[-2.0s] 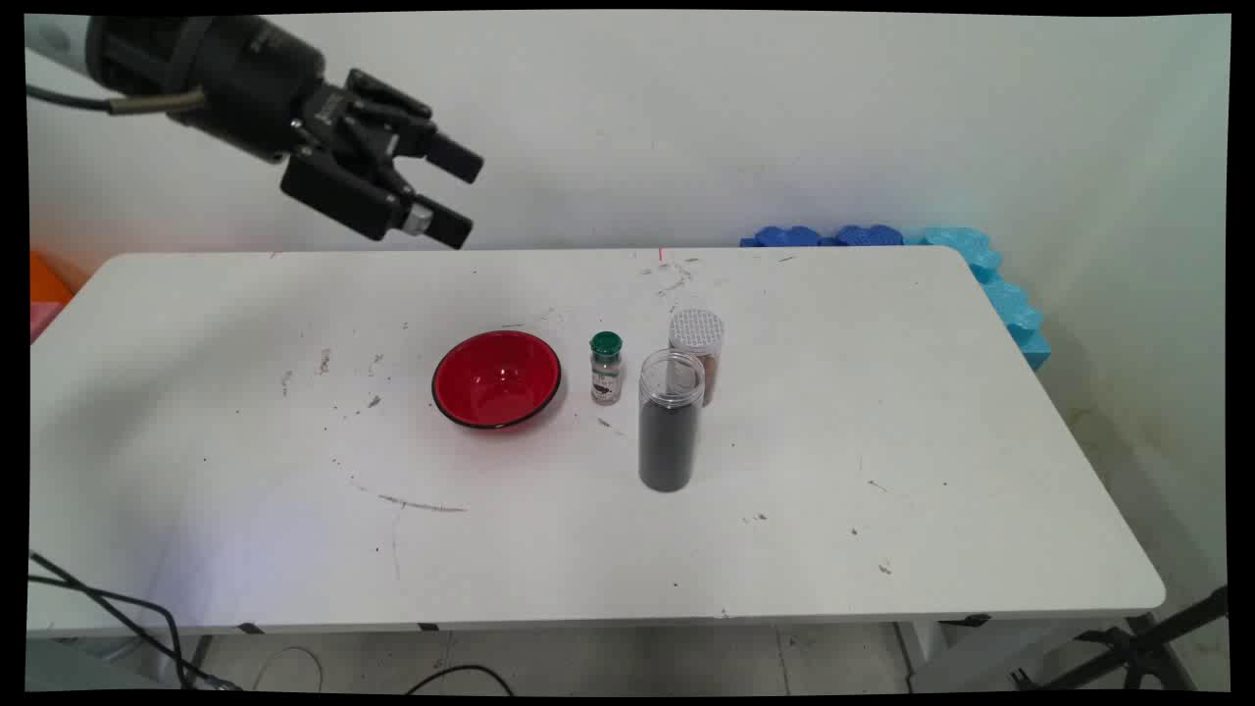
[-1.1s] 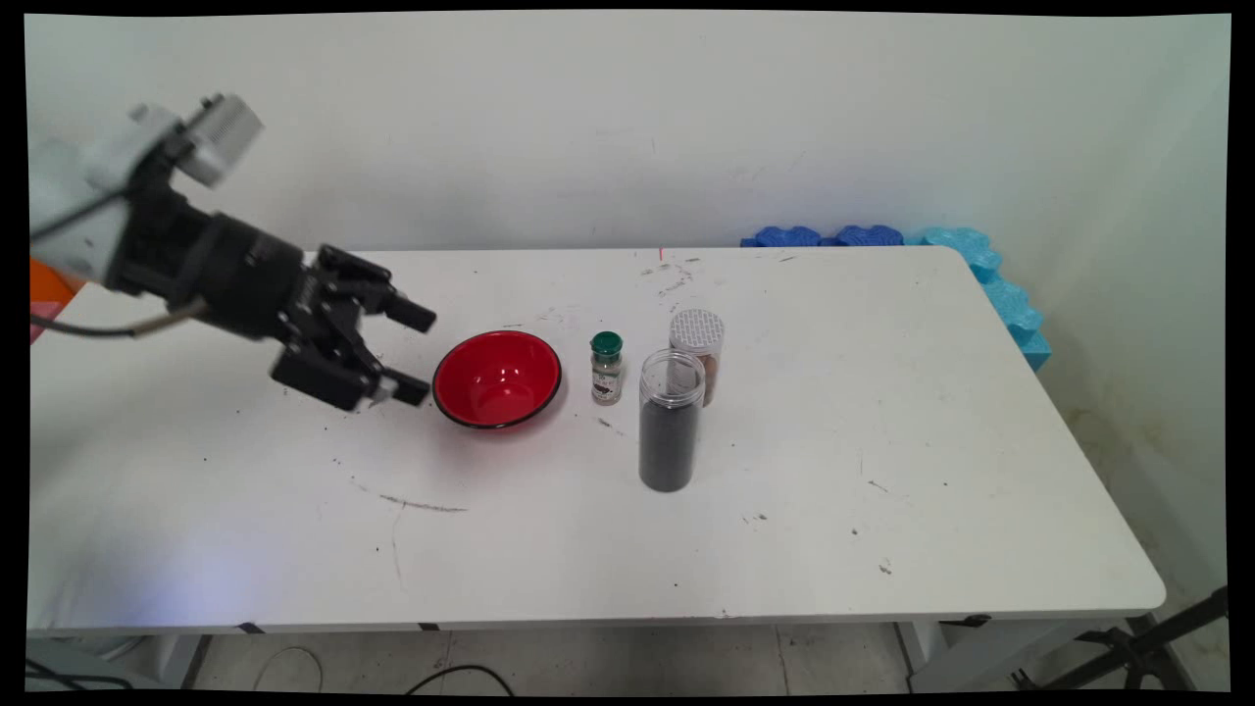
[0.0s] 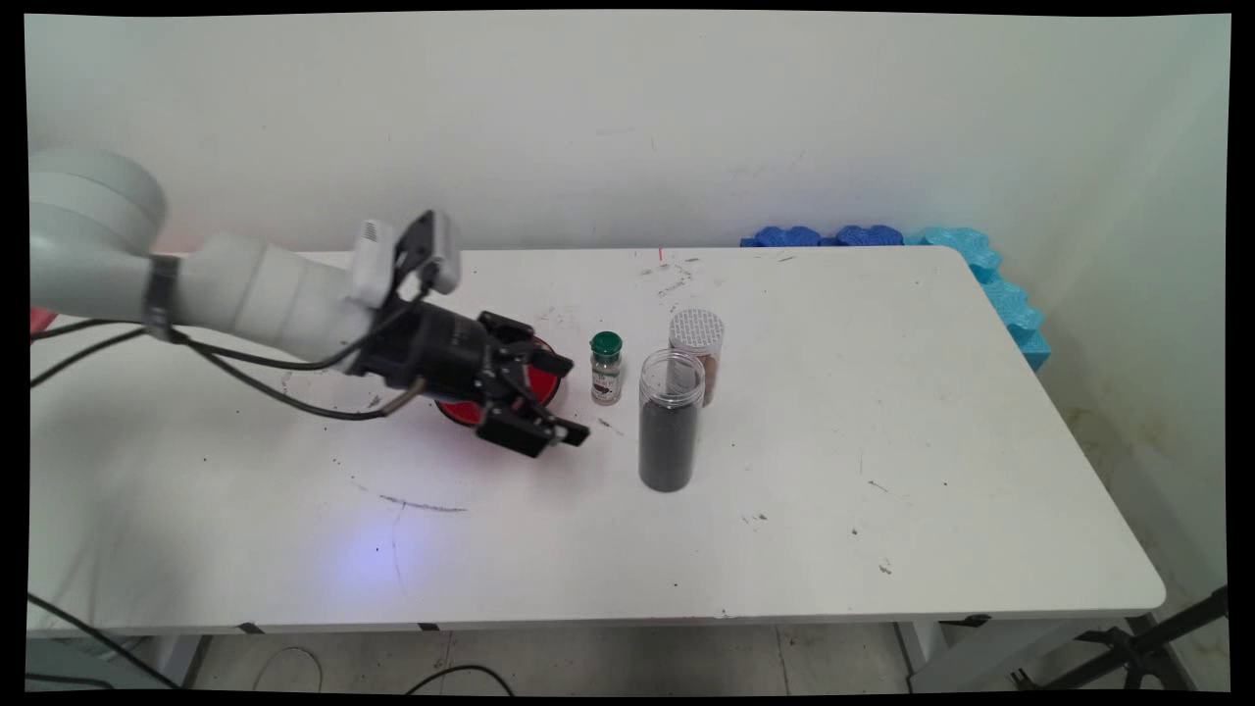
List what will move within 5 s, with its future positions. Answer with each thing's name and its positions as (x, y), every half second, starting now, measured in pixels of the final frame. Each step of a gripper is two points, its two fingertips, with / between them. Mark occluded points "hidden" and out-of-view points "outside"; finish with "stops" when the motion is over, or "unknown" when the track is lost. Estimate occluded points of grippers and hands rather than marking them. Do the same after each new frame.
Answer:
clear jar of black seeds: (669, 420) (669, 420) (669, 420) (672, 418) (653, 402) (628, 382) (596, 362) (520, 337) (469, 329) (439, 337) (417, 353)
black two-finger gripper: (584, 437)/(571, 367) (634, 439)/(618, 372) (663, 439)/(647, 376) (684, 430)/(669, 380) (668, 412)/(653, 364) (642, 392)/(629, 343) (609, 370)/(598, 322) (529, 340)/(527, 295) (477, 327)/(479, 286) (449, 330)/(452, 294) (434, 341)/(438, 322)

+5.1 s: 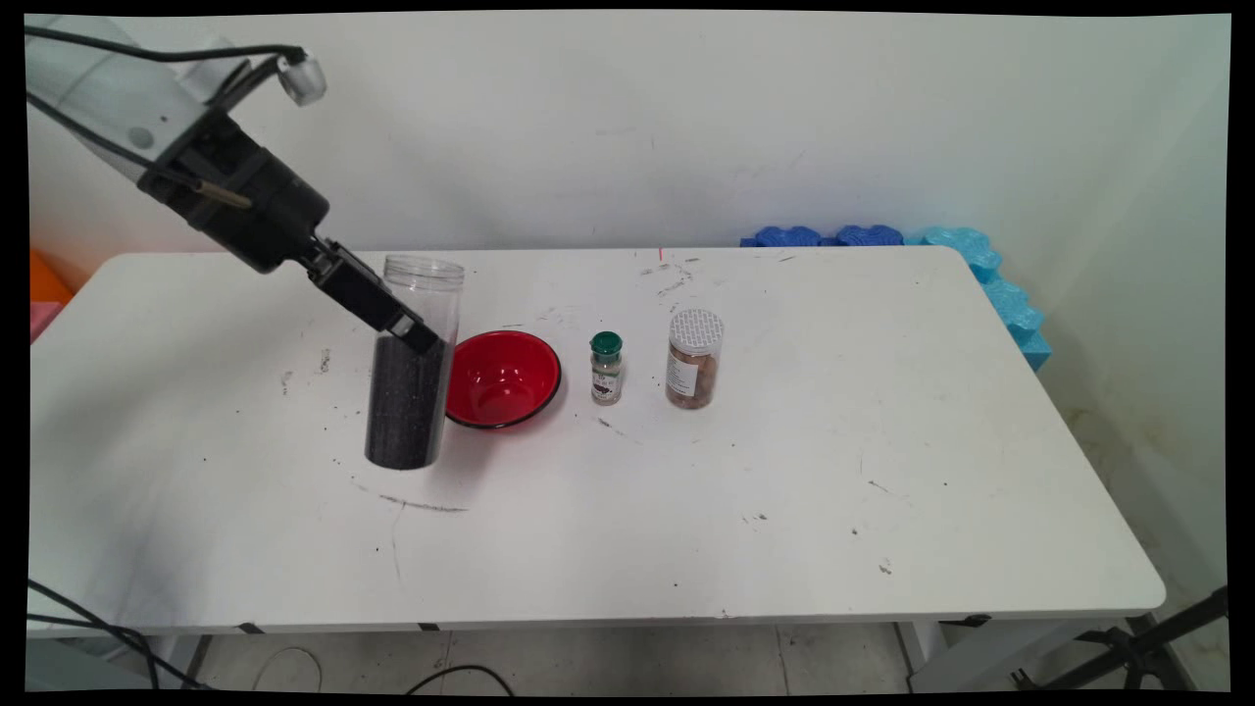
clear jar of black seeds: (414, 361) (419, 387) (435, 394) (452, 394) (471, 398) (490, 395) (507, 386) (516, 372) (526, 357) (532, 346) (536, 340)
black two-finger gripper: (435, 347)/(439, 337) (446, 359)/(429, 367) (463, 361)/(424, 377) (476, 355)/(425, 380) (490, 350)/(435, 386) (504, 346)/(448, 385) (515, 338)/(463, 380) (523, 327)/(477, 373) (530, 316)/(491, 367) (535, 306)/(498, 362) (534, 301)/(499, 358)

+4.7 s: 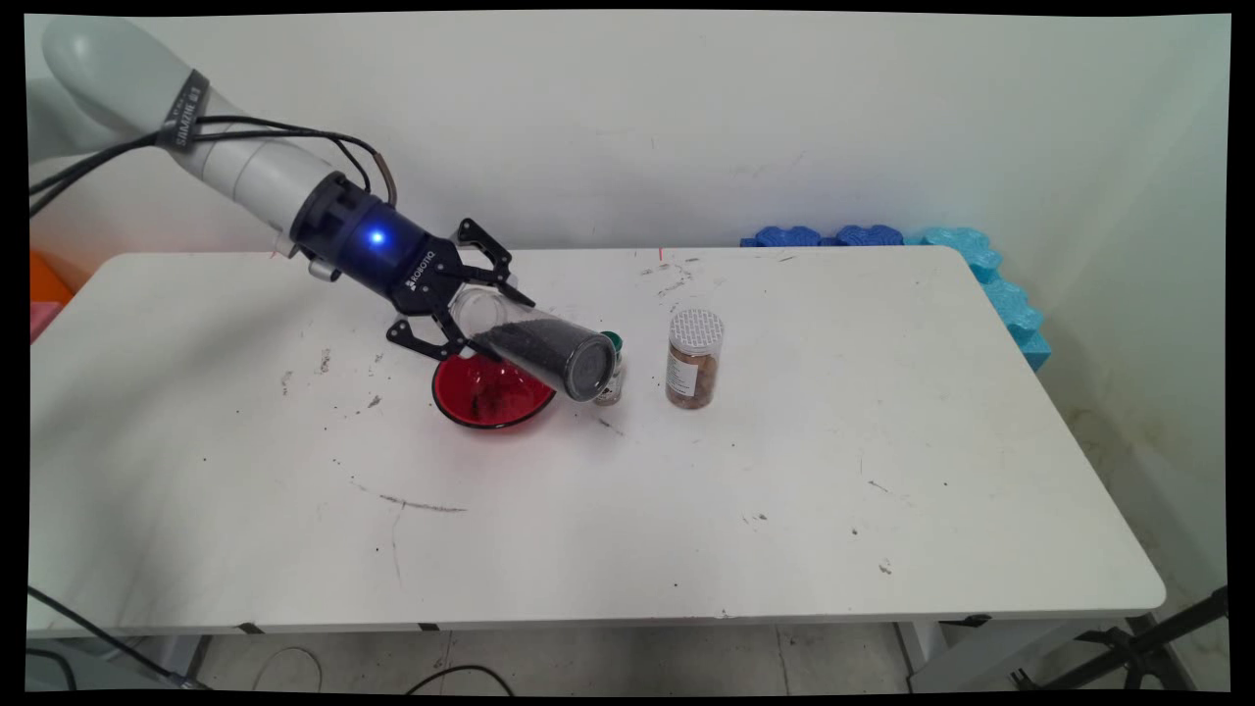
clear jar of black seeds: (533, 343) (537, 338) (539, 332) (544, 322) (548, 312) (549, 309) (548, 308) (546, 309) (539, 312) (527, 314) (516, 312)
black two-finger gripper: (533, 304)/(498, 361) (535, 299)/(500, 356) (537, 295)/(502, 352) (539, 286)/(507, 345) (541, 277)/(511, 337) (541, 273)/(512, 334) (541, 272)/(512, 333) (542, 271)/(510, 332) (541, 271)/(505, 330) (532, 268)/(494, 323) (525, 263)/(487, 309)

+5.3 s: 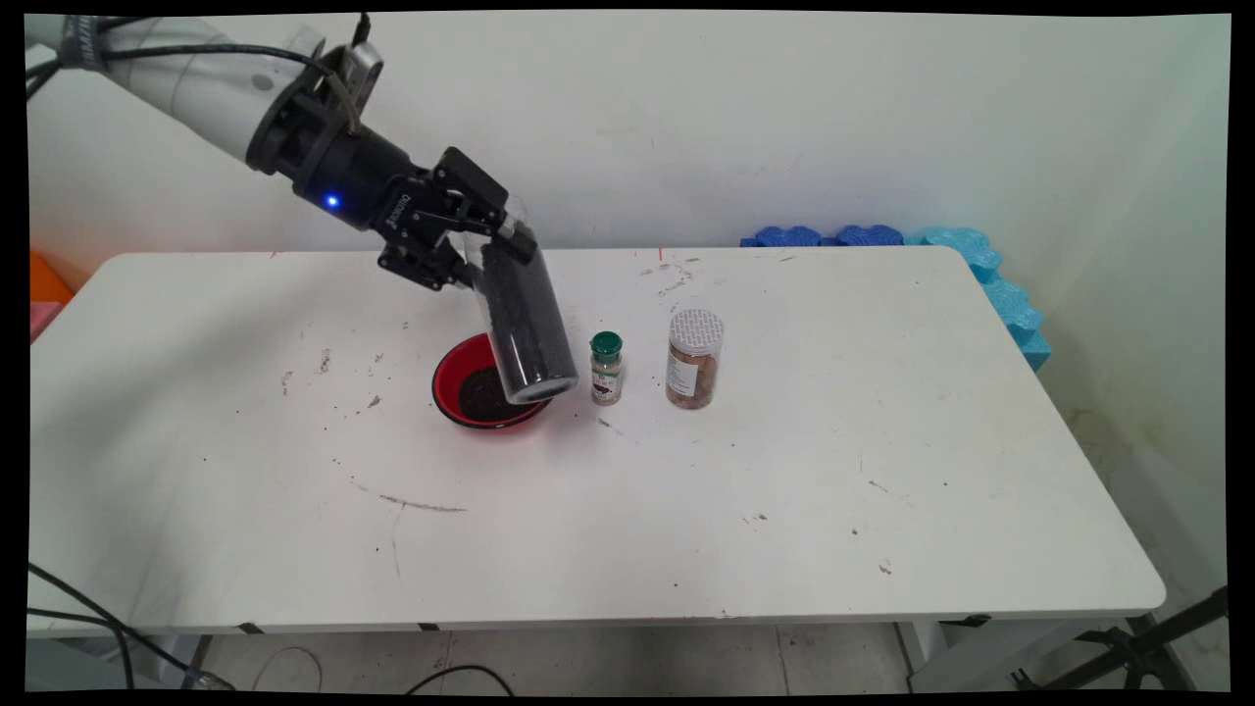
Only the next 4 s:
clear jar of black seeds: (518, 306) (527, 299) (546, 313) (571, 321) (603, 317) (626, 325) (645, 338) (652, 368) (653, 392)
black two-finger gripper: (529, 257)/(492, 292) (542, 261)/(515, 279) (560, 292)/(554, 282) (584, 320)/(576, 282) (612, 326)/(604, 281) (636, 338)/(628, 287) (658, 351)/(650, 295) (667, 382)/(655, 326) (670, 404)/(655, 354)

